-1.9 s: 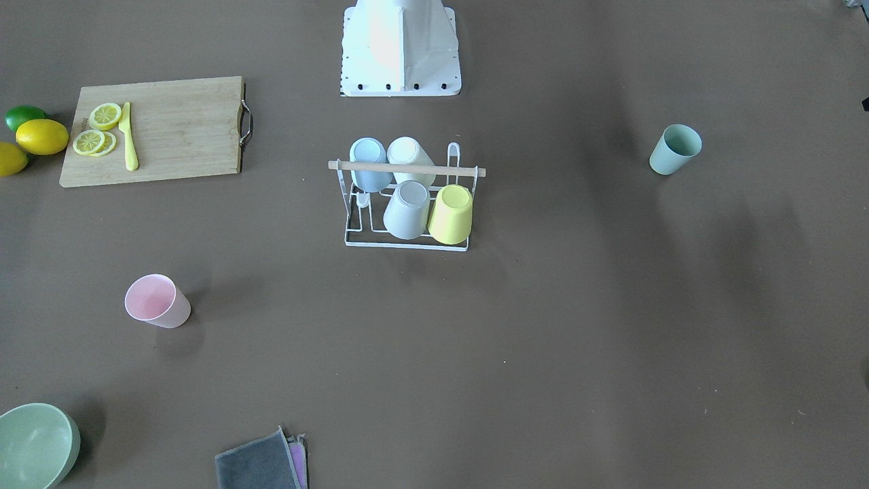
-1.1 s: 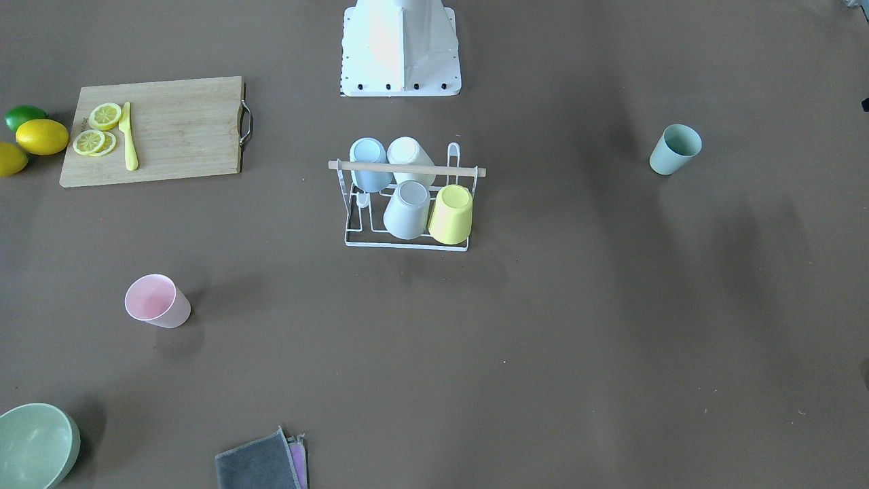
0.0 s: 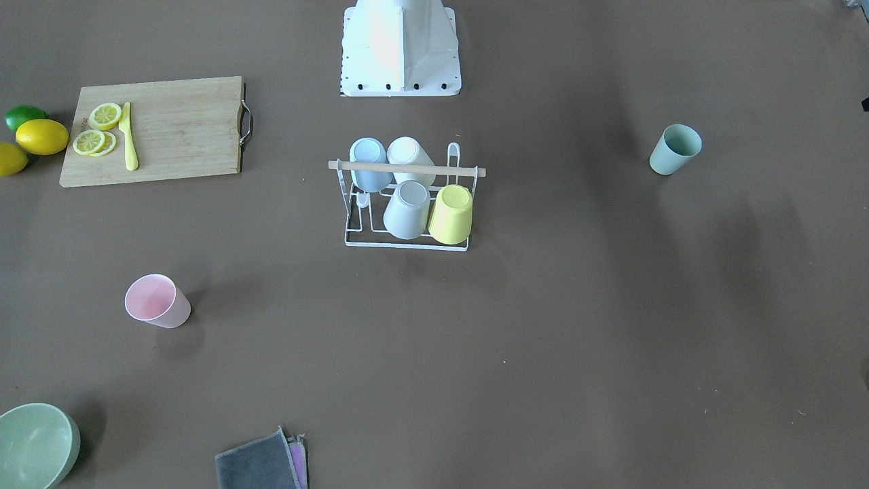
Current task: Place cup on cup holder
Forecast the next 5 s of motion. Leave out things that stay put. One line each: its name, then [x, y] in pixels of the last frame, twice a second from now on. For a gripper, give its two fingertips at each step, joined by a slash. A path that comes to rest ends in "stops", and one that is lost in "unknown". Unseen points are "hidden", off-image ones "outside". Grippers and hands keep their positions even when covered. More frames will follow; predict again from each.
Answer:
robot's right gripper: outside outside outside outside outside outside outside [11, 385]/outside [102, 387]/[39, 394] [129, 385]/[69, 400] [136, 391]/[78, 404]

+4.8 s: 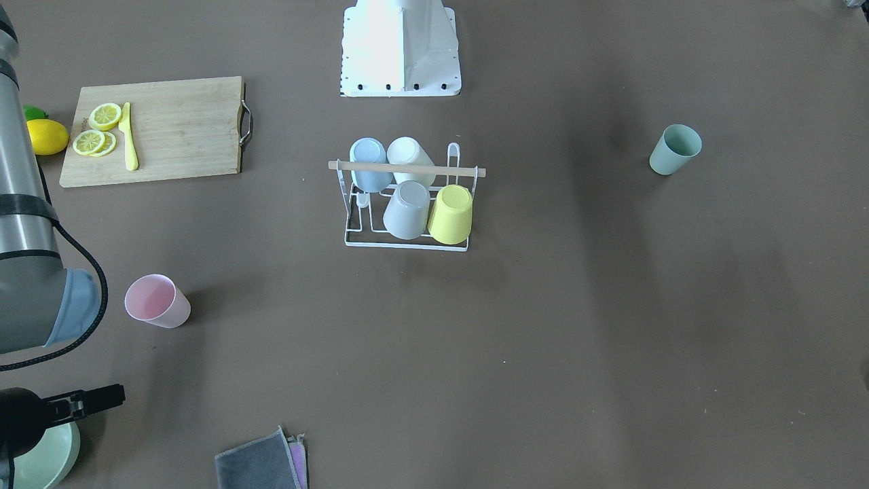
robot's left gripper: outside outside/[855, 159] [831, 186]/[780, 175] [767, 180]/[719, 172] [733, 177]/[686, 167] [724, 170]/[678, 159] [710, 169]/[665, 157] [702, 164]/[658, 151] [704, 158]/[661, 146] stops
robot's right gripper: [131, 388]/[73, 403] [149, 388]/[92, 399] [179, 373]/[124, 383] [191, 356]/[138, 364] [195, 341]/[143, 347] [197, 327]/[145, 332] [196, 317]/[145, 322] [201, 313]/[151, 318] [198, 309]/[148, 315] [202, 305]/[153, 312] [205, 298]/[157, 305]

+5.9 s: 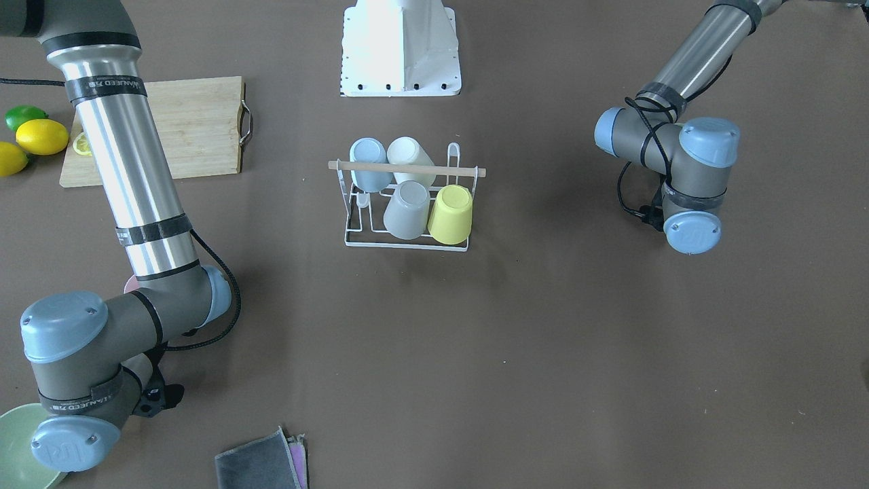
pink cup: [157, 300] [157, 300] [157, 300] [157, 299] [157, 296] [155, 302] [150, 321] [144, 341] [156, 340] [182, 324] [209, 318]
mint green cup: hidden hidden hidden hidden hidden [684, 156] [661, 158] [637, 160] [589, 143] [524, 114] [491, 109]
robot's left gripper: [700, 150]/[659, 140] [702, 146]/[663, 135] [703, 148]/[664, 137] [697, 146]/[667, 137] [709, 151]/[678, 141] [708, 160]/[677, 147] [666, 181]/[635, 166] [640, 188]/[609, 168] [614, 176]/[582, 152] [539, 147]/[506, 123] [486, 126]/[453, 106]
robot's right gripper: [204, 295]/[156, 303] [207, 293]/[158, 301] [206, 292]/[157, 299] [205, 291]/[156, 298] [199, 289]/[163, 295] [203, 289]/[166, 295] [204, 309]/[164, 318] [193, 330]/[150, 344] [191, 325]/[145, 340] [217, 316]/[173, 333] [233, 327]/[193, 350]

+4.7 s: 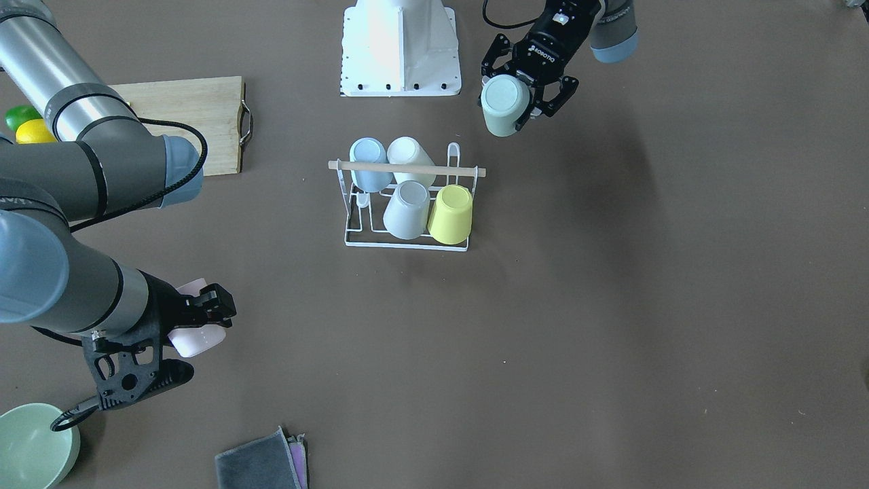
pink cup: [190, 319] [218, 317] [246, 315] [267, 308] [274, 286] [300, 263] [331, 238] [349, 219] [350, 209] [352, 204] [356, 205]
mint green cup: [504, 105] [485, 111] [466, 117] [453, 124] [456, 132] [454, 141] [454, 144] [455, 149] [457, 158] stops
robot's left gripper: [519, 135]/[485, 112] [472, 129]/[440, 109] [462, 134]/[430, 115] [463, 144]/[431, 125] [467, 156]/[434, 138] [464, 163]/[432, 146] [463, 167]/[431, 149] [471, 167]/[428, 143] [473, 160]/[427, 134] [496, 154]/[446, 125] [550, 220]/[494, 194]
robot's right gripper: [230, 318]/[188, 336] [227, 332]/[189, 357] [259, 335]/[223, 360] [306, 303]/[275, 333] [303, 266]/[279, 305] [327, 248]/[306, 289] [368, 229]/[351, 271] [377, 197]/[364, 240] [374, 187]/[364, 230] [378, 190]/[367, 232] [382, 190]/[371, 232]

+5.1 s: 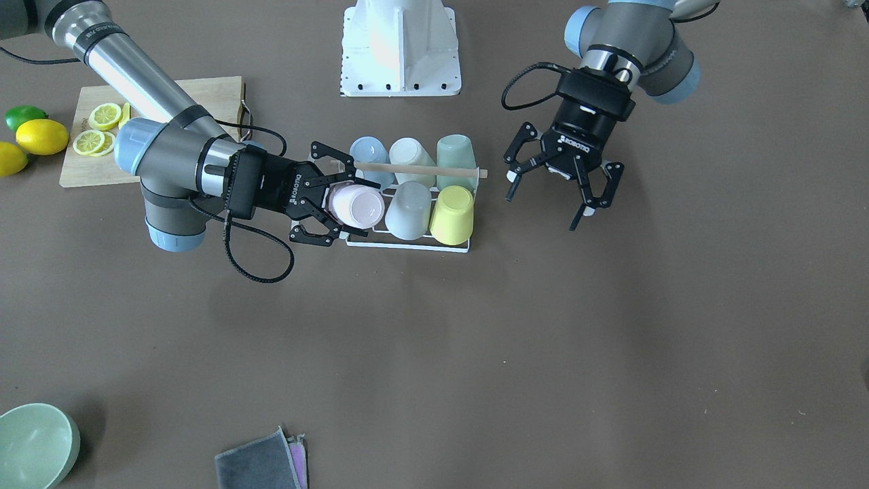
pink cup: [357, 205] [360, 202] [363, 198] stops
robot's left gripper: [561, 229]/[505, 203] [672, 260]/[617, 244] [813, 224]/[767, 229] outside/[839, 186] outside/[863, 161] outside outside outside outside outside outside
robot's right gripper: [383, 190]/[372, 232] [387, 187]/[376, 229] [392, 182]/[382, 223] stops

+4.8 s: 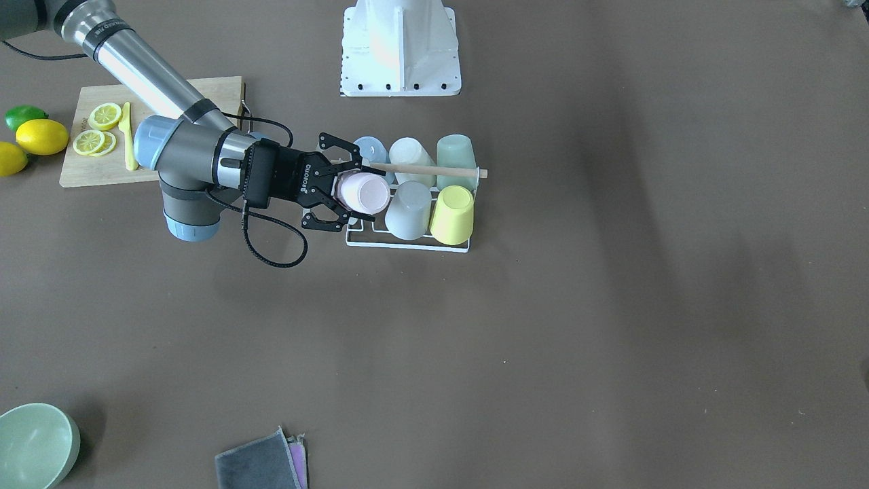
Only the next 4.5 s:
pink cup: [363, 192] [362, 192] [361, 192] [362, 201] [364, 210] stops
robot's right gripper: [387, 178]/[378, 218] [387, 178]/[378, 218] [386, 178]/[377, 218] [383, 169]/[370, 223] [379, 169]/[367, 225] [340, 208]/[319, 266] [275, 263]/[233, 310] [208, 266]/[155, 292] [158, 238]/[102, 247] [79, 211]/[22, 212]

